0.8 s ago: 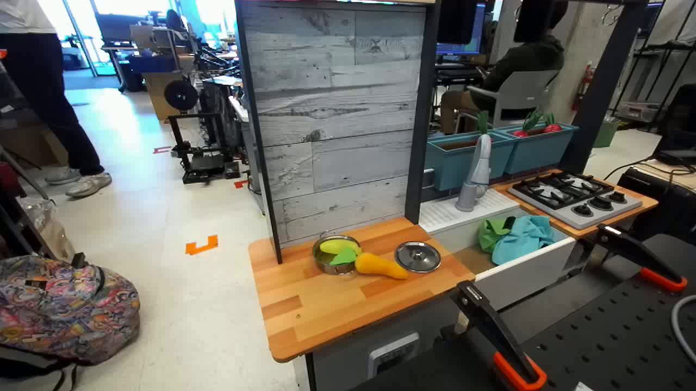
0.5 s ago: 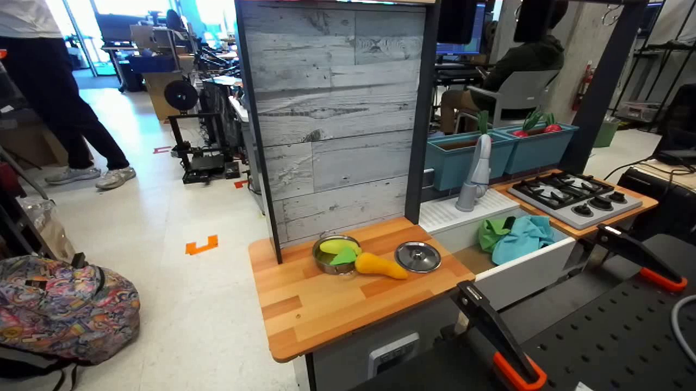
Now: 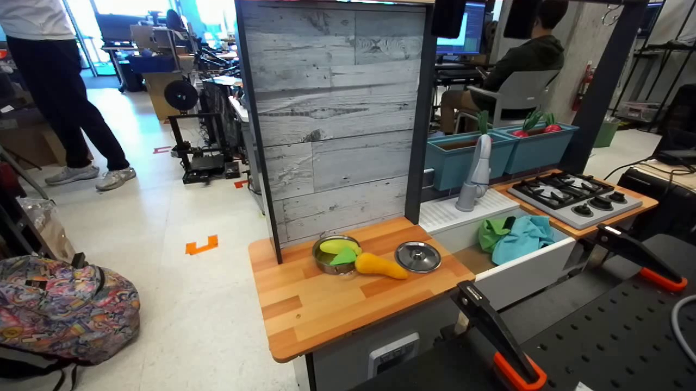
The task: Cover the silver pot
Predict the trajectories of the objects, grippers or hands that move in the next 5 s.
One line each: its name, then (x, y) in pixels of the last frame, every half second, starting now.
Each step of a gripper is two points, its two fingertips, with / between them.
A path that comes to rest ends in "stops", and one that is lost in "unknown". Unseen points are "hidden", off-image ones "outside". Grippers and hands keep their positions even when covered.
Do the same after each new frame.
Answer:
silver pot lid: (418, 257) (418, 257) (418, 257) (418, 257) (418, 257) (418, 257) (418, 257) (413, 251) (406, 237) (396, 222) (374, 225)
gripper: (514, 36)/(449, 37) (492, 88)/(442, 92) (464, 162)/(423, 169) (451, 198)/(413, 205) (447, 221)/(411, 227) (442, 240)/(406, 245) (433, 255)/(406, 259) (419, 249)/(410, 251) (415, 242)/(408, 243) (402, 221)/(395, 222) (379, 223)/(371, 225)

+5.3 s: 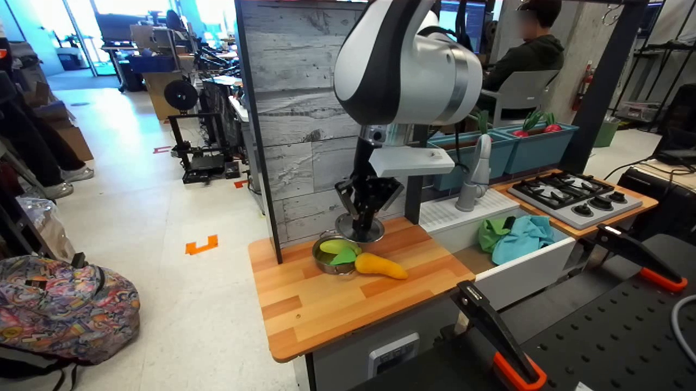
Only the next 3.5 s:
silver pot lid: (359, 228) (349, 240) (340, 243) stops
gripper: (366, 226)/(358, 228) (355, 238)/(348, 240) (348, 240)/(340, 242) (343, 241)/(335, 243) (344, 241)/(333, 244) (359, 235)/(328, 243) (363, 232)/(326, 242) (369, 229)/(331, 240)

